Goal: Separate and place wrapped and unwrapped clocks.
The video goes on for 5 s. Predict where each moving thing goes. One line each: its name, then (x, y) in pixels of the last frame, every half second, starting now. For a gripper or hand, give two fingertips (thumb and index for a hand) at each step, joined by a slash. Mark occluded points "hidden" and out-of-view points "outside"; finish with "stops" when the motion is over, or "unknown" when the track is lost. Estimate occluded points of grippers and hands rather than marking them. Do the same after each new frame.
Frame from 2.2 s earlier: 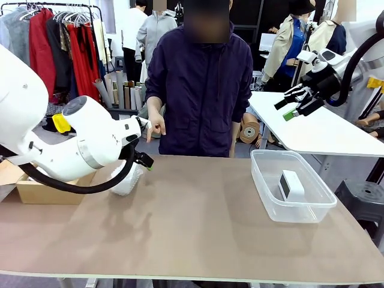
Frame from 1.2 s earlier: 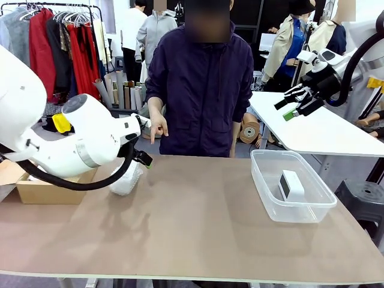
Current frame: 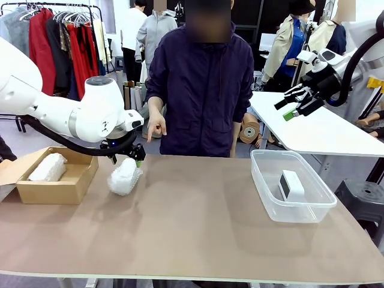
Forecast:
bubble-wrapped clock: (125, 177) (125, 177) (125, 178) (122, 167) (119, 154) (127, 123) (127, 99) (128, 99) (128, 99) (121, 100) (88, 100)
hand on the left: (165, 134)/(149, 142) (164, 135)/(146, 142) (162, 135)/(144, 142) (158, 142)/(145, 148) (152, 151)/(148, 156) outside outside outside outside outside outside
robot's left gripper: (139, 165)/(117, 162) (138, 173)/(117, 170) (137, 176)/(115, 172) (132, 176)/(118, 173) (128, 158)/(115, 155) (137, 120)/(123, 117) (137, 95)/(123, 92) (138, 96)/(124, 91) (138, 96)/(124, 91) (135, 96)/(121, 92) (100, 97)/(86, 94)

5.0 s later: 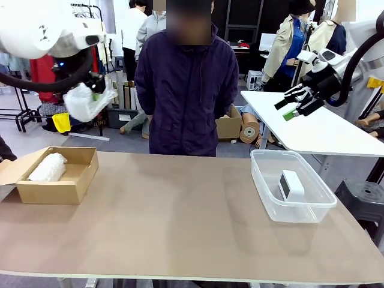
bubble-wrapped clock: (88, 100) (80, 110) (73, 120) (67, 131) (66, 145) (66, 157) (68, 166) (67, 169) stops
robot's left gripper: (100, 97)/(86, 94) (75, 115)/(60, 111) (77, 121)/(61, 119) (78, 122)/(63, 120) (76, 141)/(62, 139) (76, 155)/(62, 153) (76, 162)/(63, 161) (77, 170)/(64, 168) (77, 172)/(64, 170) (79, 172)/(62, 170) (84, 165)/(60, 163)

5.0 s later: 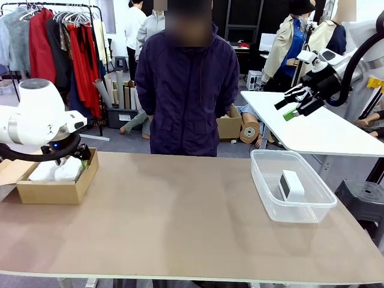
robot's left gripper: (84, 165)/(60, 163) (84, 157)/(60, 156) (85, 159)/(61, 158) (95, 161)/(78, 156) (89, 136)/(88, 130) (96, 124)/(106, 113) (92, 123)/(105, 111) (99, 119)/(107, 105) stops

